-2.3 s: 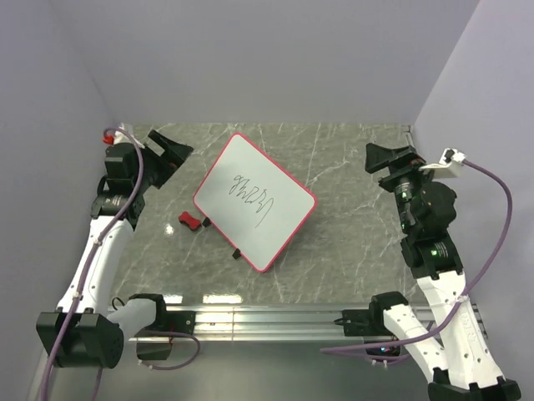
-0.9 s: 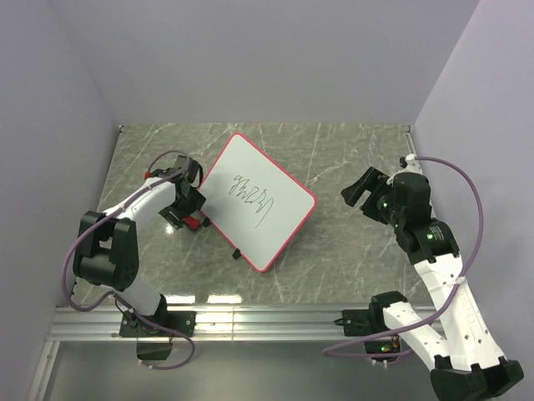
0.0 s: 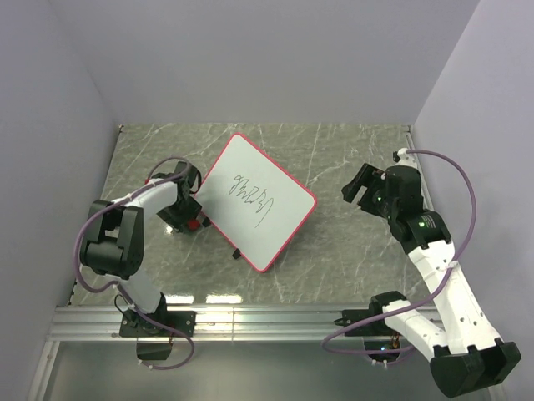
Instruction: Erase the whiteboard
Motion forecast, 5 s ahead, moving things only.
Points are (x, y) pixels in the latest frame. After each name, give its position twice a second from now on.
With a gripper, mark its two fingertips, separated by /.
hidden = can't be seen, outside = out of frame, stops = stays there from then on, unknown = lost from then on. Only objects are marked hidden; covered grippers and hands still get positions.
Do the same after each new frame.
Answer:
red bone-shaped eraser: (189, 221) (185, 214) (205, 194) (251, 177) (274, 184) (273, 200) (264, 210) (252, 220) (257, 218) (267, 218) (254, 233)
robot's left gripper: (181, 231)/(193, 218) (188, 221)/(189, 220) (192, 175)/(192, 175) (258, 183)/(259, 183) (274, 185)/(275, 185) (274, 199)/(274, 199) (271, 209)/(272, 209) (237, 226)/(238, 226) (260, 220)/(261, 219) (272, 214)/(272, 214) (256, 236)/(256, 236)
robot's right gripper: (345, 188)/(369, 199) (332, 159)/(356, 166) (292, 150)/(307, 155) (279, 171)/(289, 173) (282, 175)/(292, 176) (287, 177)/(289, 177) (288, 180)/(289, 180) stops

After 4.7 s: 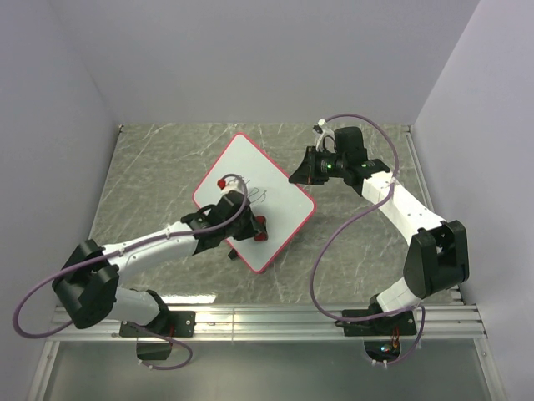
red bone-shaped eraser: (260, 228) (249, 237) (248, 217) (278, 169) (238, 186) (242, 189) (263, 189) (235, 196) (245, 178) (243, 173) (229, 183)
robot's left gripper: (261, 230)/(261, 230) (248, 238)/(249, 237) (249, 216)/(250, 216) (284, 169)/(285, 169) (237, 189)/(237, 188) (235, 190)/(235, 190) (271, 186)/(272, 186) (233, 200)/(233, 199) (247, 168)/(247, 168) (244, 176)/(244, 176) (217, 192)/(218, 192)

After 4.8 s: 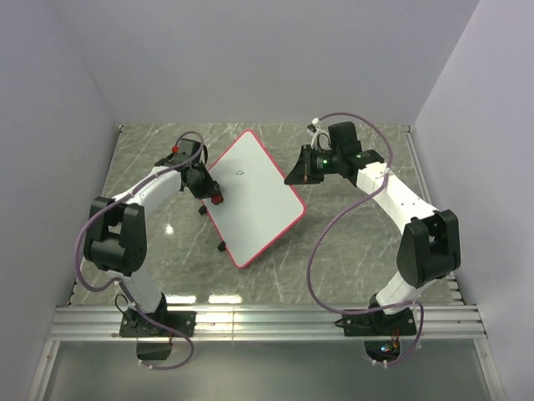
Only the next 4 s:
red bone-shaped eraser: (215, 193) (249, 167) (244, 170) (225, 178) (198, 179) (182, 190) (186, 216) stops
robot's left gripper: (217, 194)/(217, 194) (246, 160)/(246, 160) (247, 170)/(248, 170) (220, 183)/(220, 182) (204, 163)/(205, 163) (171, 224)/(180, 218) (161, 225)/(185, 209) (152, 161)/(177, 141) (140, 129)/(164, 109)
robot's right gripper: (286, 182)/(286, 182) (286, 182)/(286, 182) (286, 183)/(287, 183) (286, 183)/(286, 183) (281, 183)/(292, 184) (300, 181)/(319, 182) (306, 208)/(328, 209) (306, 205)/(328, 206) (310, 197)/(330, 195)

